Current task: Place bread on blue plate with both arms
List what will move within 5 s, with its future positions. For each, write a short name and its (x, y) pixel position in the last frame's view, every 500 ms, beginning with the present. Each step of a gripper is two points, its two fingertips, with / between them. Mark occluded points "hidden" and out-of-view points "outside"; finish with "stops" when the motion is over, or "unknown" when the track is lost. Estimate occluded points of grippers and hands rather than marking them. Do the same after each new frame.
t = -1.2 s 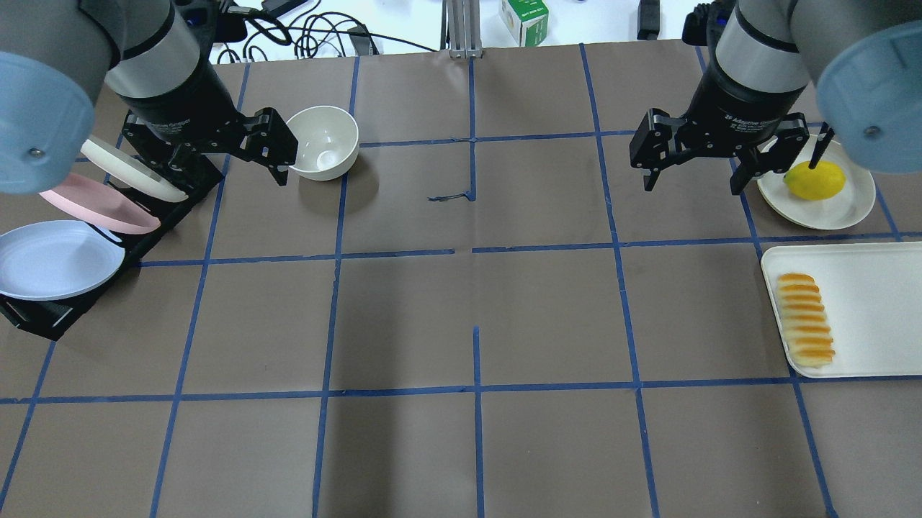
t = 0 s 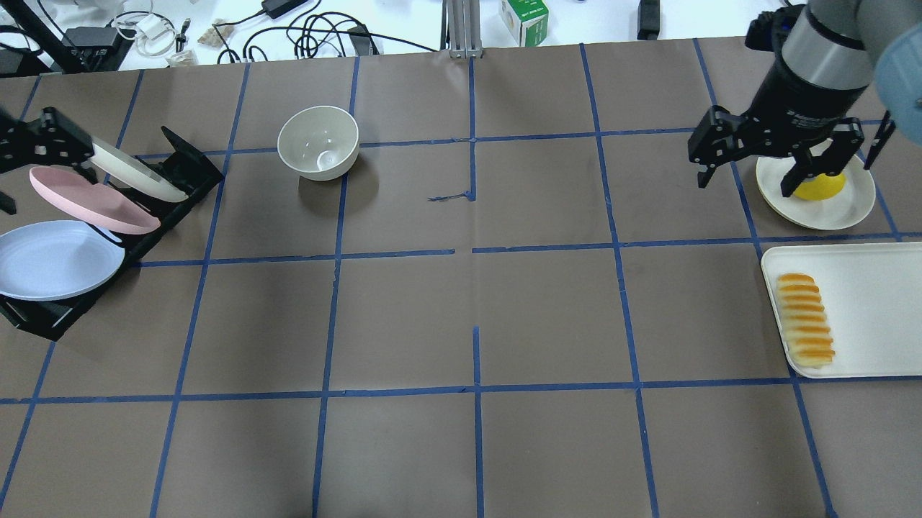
blue plate: (58, 260) (58, 260) (58, 260) (58, 260) (56, 259) (36, 258) (31, 287) (108, 288) (241, 233) (356, 217) (430, 214)
ridged golden bread: (805, 319) (805, 319) (805, 319) (805, 319) (805, 319) (805, 319) (810, 320) (836, 299) (848, 245) (798, 200) (686, 186)
robot's left gripper: (21, 204)/(94, 177) outside outside outside/(1, 251) outside outside outside (21, 325)/(21, 325) (188, 263)/(188, 263) (306, 250)/(306, 250) (386, 250)/(386, 250)
robot's right gripper: (702, 183)/(779, 192) (781, 208)/(850, 213) (796, 243)/(859, 246) (804, 265)/(862, 273) (780, 282)/(833, 292) (772, 295)/(824, 305) (788, 303)/(815, 307) (821, 284)/(830, 286) (846, 221)/(854, 222) (795, 175)/(803, 176) (681, 161)/(688, 163)

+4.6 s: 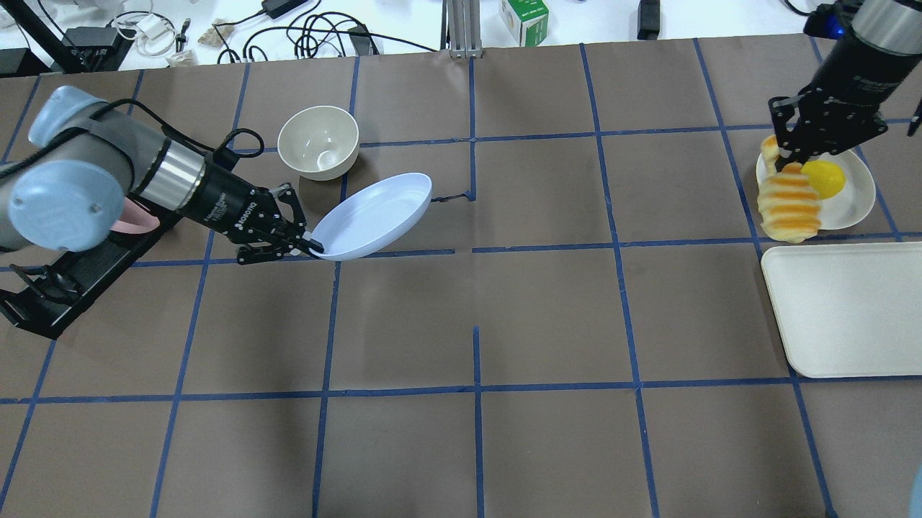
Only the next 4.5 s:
blue plate: (370, 217) (434, 217) (462, 240) (467, 253) stops
ridged golden bread: (788, 194) (675, 188) (593, 201) (535, 215) (485, 234) (467, 243) (455, 249) stops
robot's left gripper: (318, 251)/(318, 251) (394, 252)/(394, 252) (420, 272)/(420, 272) (402, 271)/(411, 262) (331, 237)/(360, 203) (247, 210)/(299, 175) (207, 165)/(277, 157) (201, 155)/(271, 154) (197, 155)/(267, 154) (194, 152)/(264, 150)
robot's right gripper: (781, 171)/(788, 173) (666, 161)/(673, 162) (586, 173)/(593, 174) (532, 187)/(538, 188) (482, 204)/(488, 205) (463, 227)/(471, 228) (447, 229)/(495, 233) (512, 183)/(569, 186) (628, 158)/(699, 158) (654, 174)/(733, 174)

